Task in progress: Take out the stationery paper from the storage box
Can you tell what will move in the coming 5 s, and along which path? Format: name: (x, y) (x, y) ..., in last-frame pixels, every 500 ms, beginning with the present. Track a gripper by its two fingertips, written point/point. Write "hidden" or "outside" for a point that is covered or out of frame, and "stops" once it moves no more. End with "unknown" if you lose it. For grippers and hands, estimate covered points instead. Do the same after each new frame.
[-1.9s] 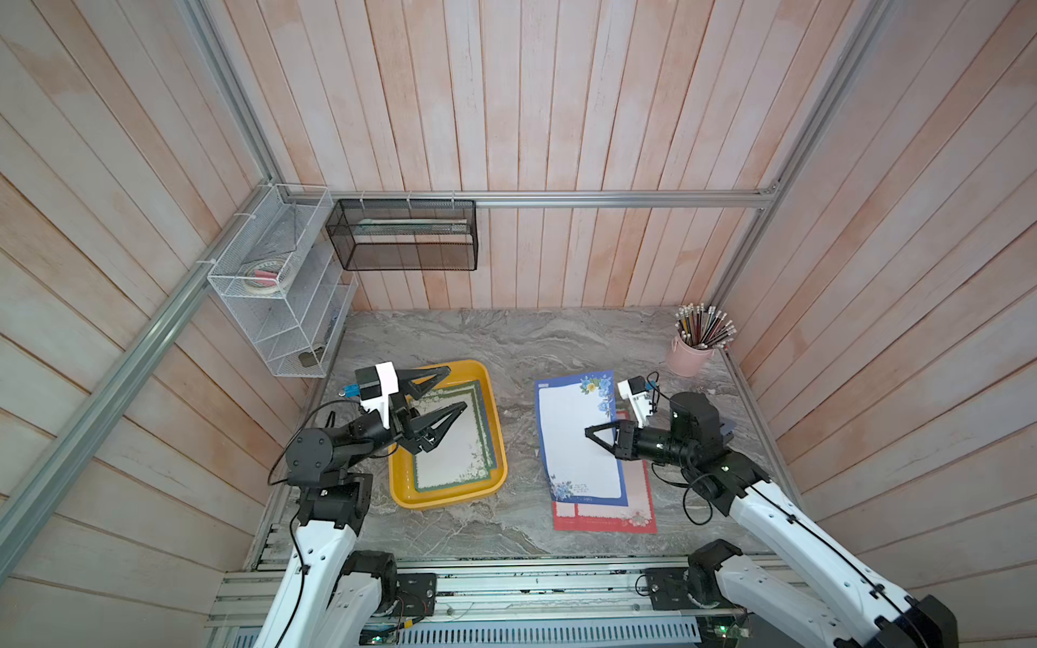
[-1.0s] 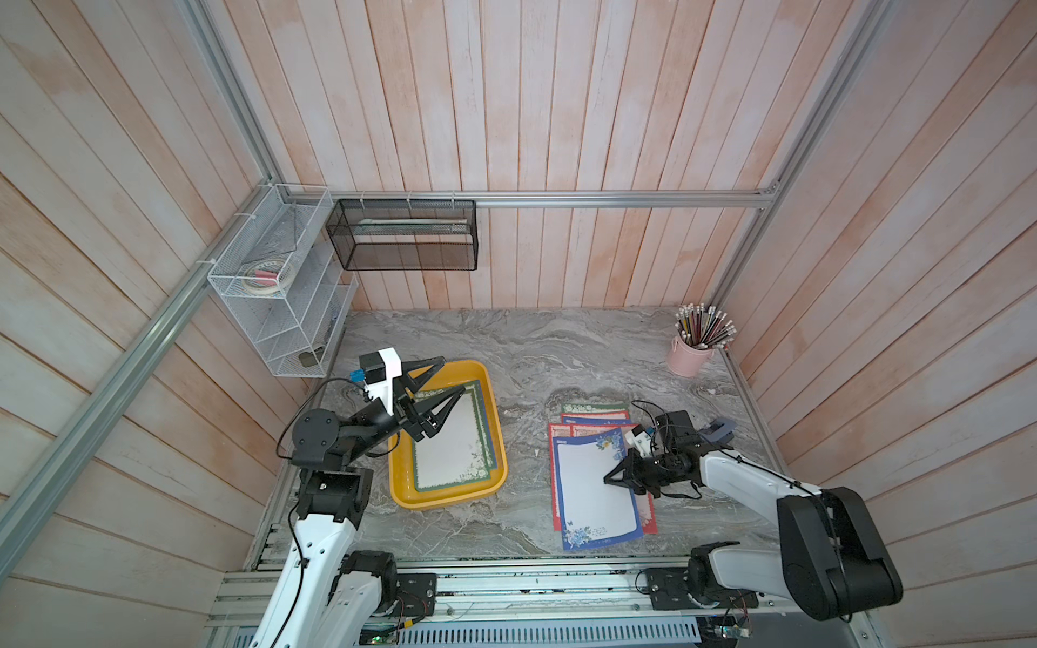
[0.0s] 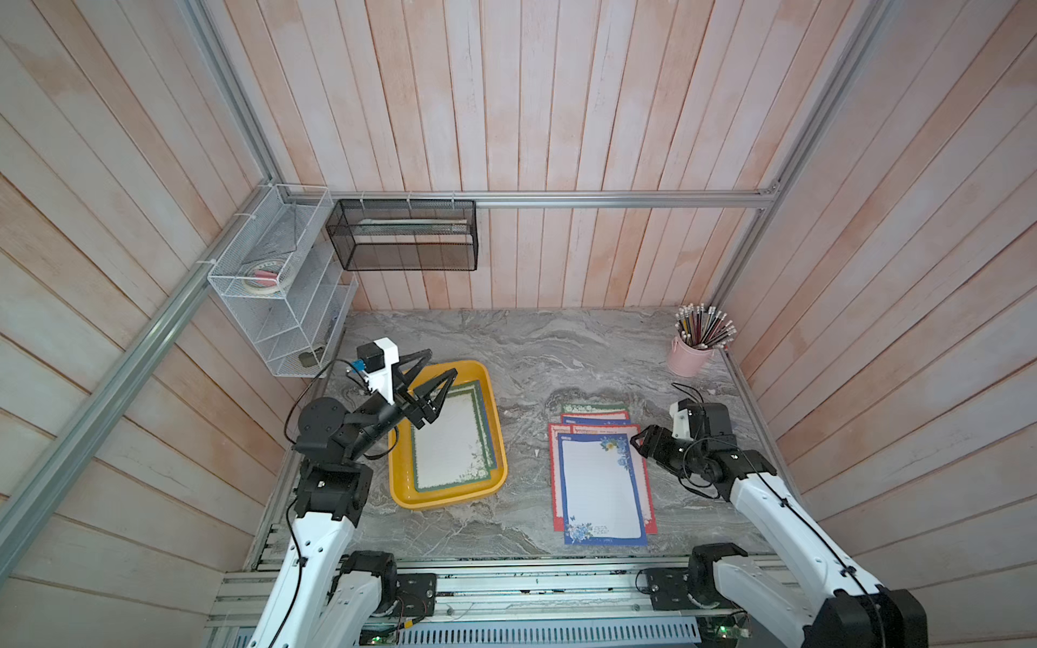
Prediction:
robot's left gripper: (431, 352)/(455, 370) (421, 342)/(447, 351) (409, 374)/(435, 368) (404, 397)/(430, 388) (399, 414)/(426, 401) (400, 429)/(428, 416) (405, 435)/(431, 423) (413, 431)/(437, 420) stops
robot's right gripper: (633, 440)/(654, 453) (616, 407)/(639, 413) (538, 376)/(560, 371) (509, 391)/(530, 387) (500, 424)/(518, 420) (494, 427)/(511, 423) (491, 426)/(506, 423) stops

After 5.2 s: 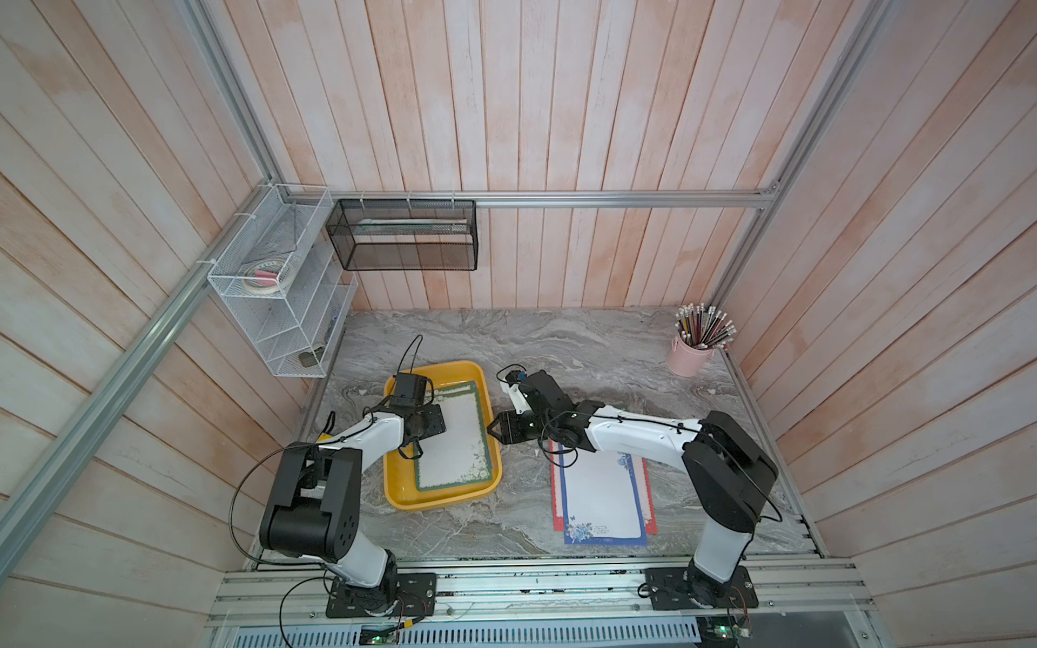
green-bordered stationery sheet: (452, 437) (458, 436) (460, 437) (463, 442) (467, 446) (469, 445) (470, 444) (470, 434) (469, 397) (489, 392) (506, 406)
robot's left gripper: (414, 430)/(440, 421) (420, 426)/(445, 417) (423, 425)/(447, 416) (432, 427)/(454, 418) (443, 432)/(461, 423) (446, 436)/(462, 428) (451, 423)/(457, 420) (453, 417)/(453, 416) (446, 367)/(446, 367) (454, 392)/(455, 392) (460, 398)/(460, 399)
robot's right gripper: (488, 430)/(503, 427) (495, 427)/(503, 427) (489, 428)/(498, 428) (488, 429)/(493, 429) (487, 430)/(492, 430) (487, 430)/(491, 430) (484, 429)/(494, 430) (485, 412)/(499, 412) (518, 384)/(533, 379) (571, 406)/(583, 375) (557, 426)/(558, 388)

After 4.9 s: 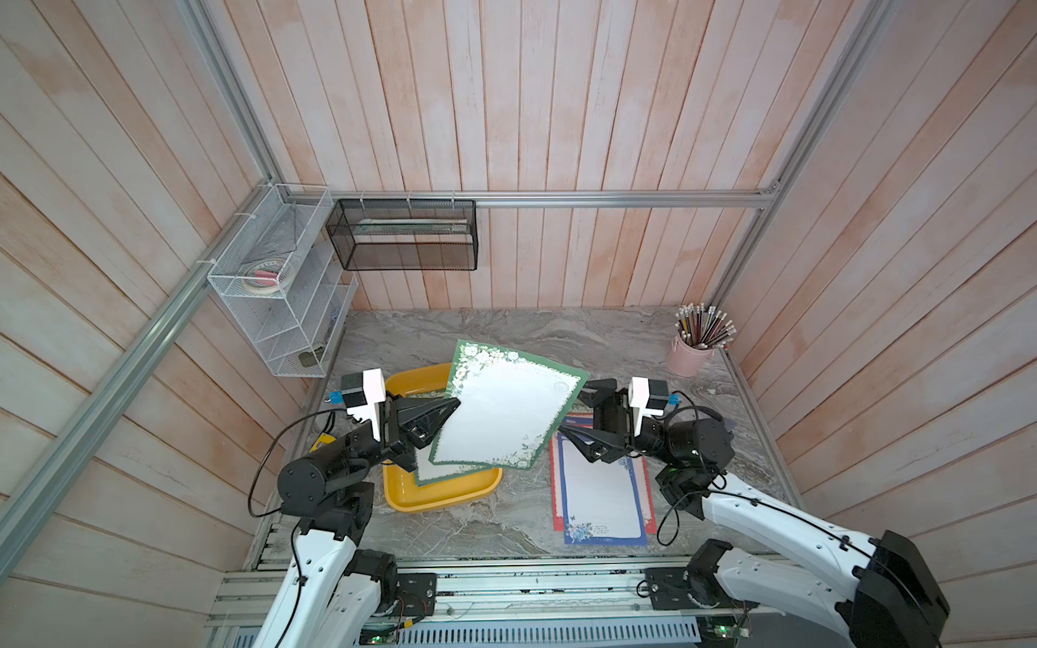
green-bordered stationery sheet: (506, 407) (507, 403) (525, 406) (560, 433) (593, 470) (600, 485) (606, 485) stops
robot's left gripper: (458, 397)/(458, 398) (462, 397)/(462, 398) (445, 369)/(462, 400) (428, 363)/(456, 382) (428, 364)/(457, 379) (429, 365)/(457, 380) (429, 368)/(458, 382) (428, 369)/(458, 384) stops
robot's right gripper: (561, 424)/(564, 385) (539, 412)/(538, 404) (554, 394)/(554, 394) (591, 425)/(591, 425) (609, 456)/(609, 456) (616, 473)/(617, 473) (625, 473)/(625, 473) (628, 471)/(632, 473) (627, 463)/(647, 474) (636, 444)/(658, 456) (623, 417)/(645, 423)

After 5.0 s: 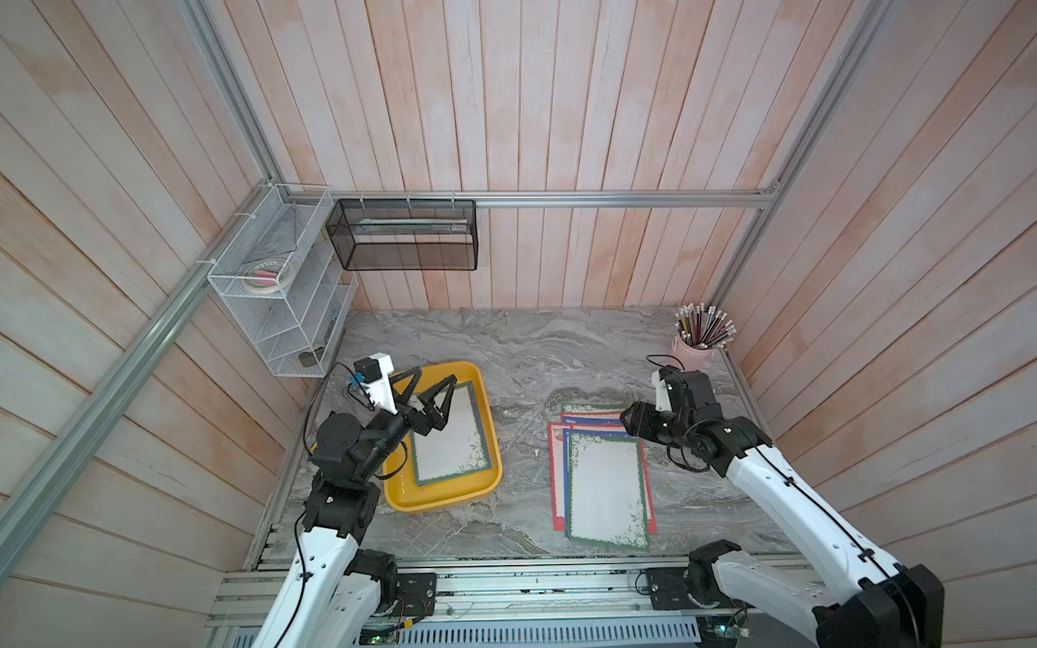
robot's left gripper: (420, 369)/(454, 378) (411, 393)/(445, 383) (399, 419)/(431, 407) (403, 433)/(434, 420) (406, 435)/(437, 423) (409, 437)/(439, 425) (411, 438)/(441, 427) (419, 436)/(448, 425) (429, 420)/(454, 410) (435, 429)/(458, 419) (440, 420)/(449, 416)
robot's right gripper: (623, 417)/(645, 423) (523, 392)/(539, 390) (488, 405)/(503, 404) (482, 416)/(498, 416) (484, 426)/(496, 426) stops

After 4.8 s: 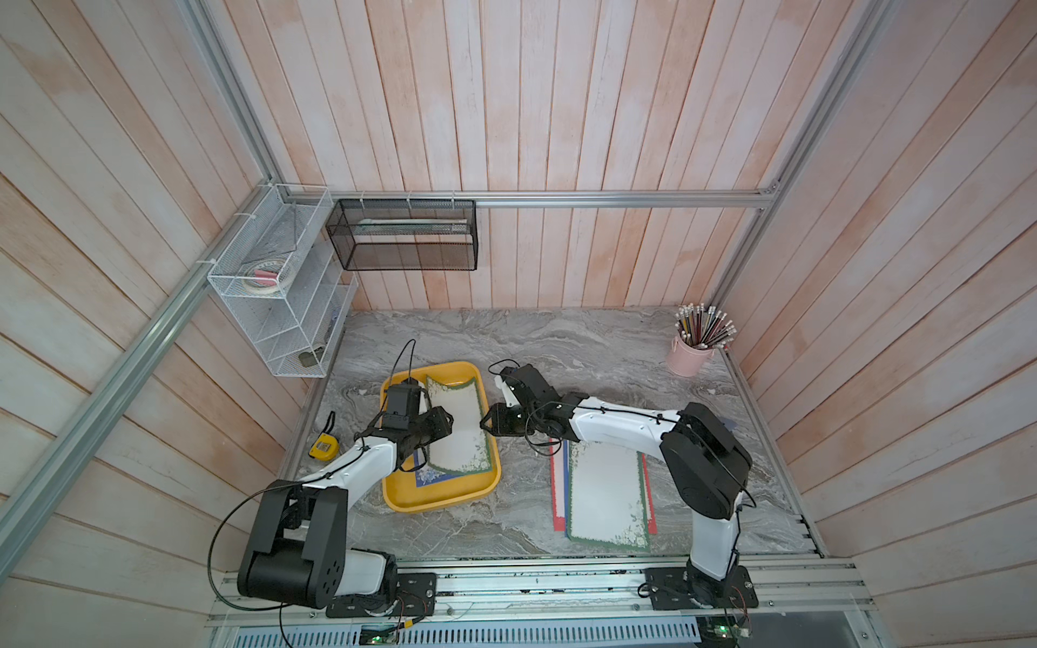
green-bordered stationery sheet: (460, 426) (462, 421) (458, 393) (468, 386) (503, 428) (504, 444) (503, 433) (502, 429) (504, 426) (515, 415) (545, 440)
robot's left gripper: (438, 426)/(452, 419) (444, 415)/(445, 415) (438, 372)/(438, 372) (453, 408)/(453, 409) (461, 436)/(461, 437) (458, 444)/(459, 445) (461, 439)/(461, 440) (457, 434)/(460, 444) (449, 414)/(467, 465) (447, 411)/(469, 468) (447, 406)/(469, 460)
robot's right gripper: (481, 425)/(492, 425) (481, 414)/(496, 413) (506, 383)/(522, 377) (538, 411)/(553, 380) (535, 447)/(546, 404) (525, 451)/(529, 412) (506, 439)/(506, 435) (510, 435)/(510, 435) (514, 431)/(514, 431) (528, 424)/(528, 424) (574, 424)/(574, 424)

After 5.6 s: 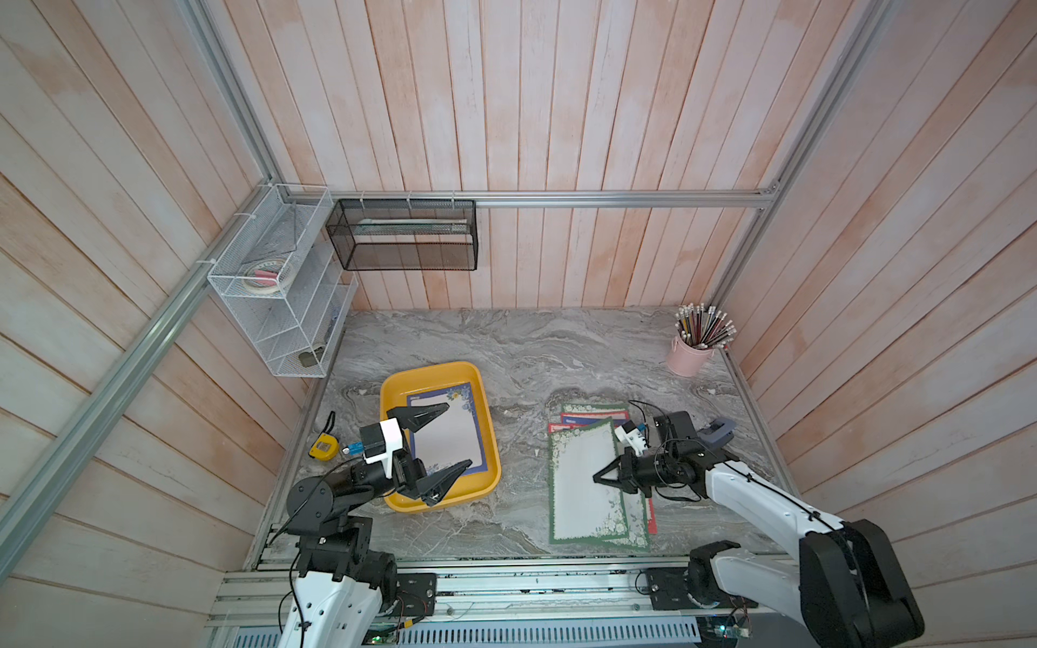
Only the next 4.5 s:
robot's left gripper: (448, 405)/(470, 458) (449, 405)/(471, 457) (450, 403)/(472, 453) (449, 402)/(471, 452) (439, 375)/(468, 406) (411, 398)/(443, 390) (407, 420)/(438, 410) (409, 430)/(440, 421) (410, 433)/(443, 424) (420, 429)/(452, 420)
robot's right gripper: (595, 478)/(595, 478) (600, 483)/(604, 487) (610, 480)/(622, 491) (626, 458)/(641, 471) (593, 416)/(609, 420) (513, 401)/(528, 399) (485, 418)/(499, 416) (482, 426)/(495, 424) stops

